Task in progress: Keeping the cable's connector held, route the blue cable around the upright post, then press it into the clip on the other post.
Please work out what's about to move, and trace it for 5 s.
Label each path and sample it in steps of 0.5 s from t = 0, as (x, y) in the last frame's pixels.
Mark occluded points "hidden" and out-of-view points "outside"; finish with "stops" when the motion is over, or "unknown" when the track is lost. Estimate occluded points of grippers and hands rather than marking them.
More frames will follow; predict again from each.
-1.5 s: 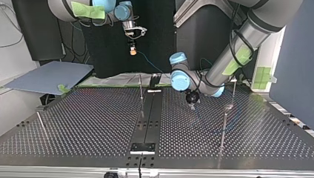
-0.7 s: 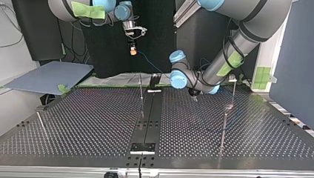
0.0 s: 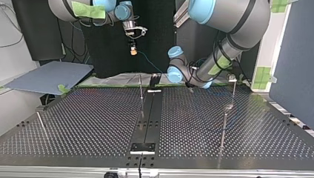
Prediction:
blue cable: (195, 96) (196, 95) (197, 93) (199, 92) (200, 91) (201, 90) (201, 90) (201, 90) (200, 89) (199, 89) (197, 89)
robot's left gripper: (193, 88) (191, 86) (188, 81) (182, 78) (178, 72) (171, 71) (169, 72) (169, 73) (169, 73) (168, 73) (165, 73)
robot's right gripper: (134, 51) (138, 51) (139, 51) (141, 51) (143, 51) (144, 51) (143, 51) (143, 51) (141, 52) (133, 55) (128, 58)

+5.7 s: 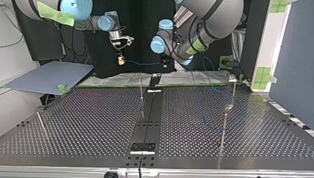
blue cable: (194, 89) (192, 89) (189, 89) (189, 90) (189, 91) (190, 92) (189, 93) (189, 94) (188, 96) (185, 96) (183, 97)
robot's left gripper: (165, 66) (159, 64) (153, 64) (152, 68) (152, 69) (152, 75) (153, 77) (153, 81) (151, 86) (153, 88) (156, 92)
robot's right gripper: (122, 61) (118, 62) (112, 66) (109, 68) (109, 70) (108, 72) (109, 74) (108, 76) (107, 79) (106, 83) (103, 87)

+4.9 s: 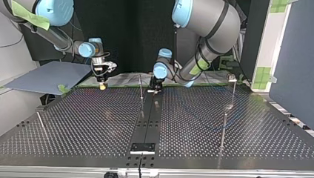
robot's left gripper: (155, 92) (156, 92) (155, 92) (156, 90) (153, 88) (148, 83) (146, 79) (142, 75) (141, 74) stops

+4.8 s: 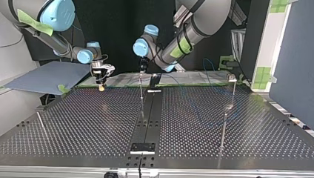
robot's left gripper: (141, 72) (141, 72) (142, 71) (141, 68) (145, 64) (150, 63) (156, 58) (162, 50) (166, 46) stops

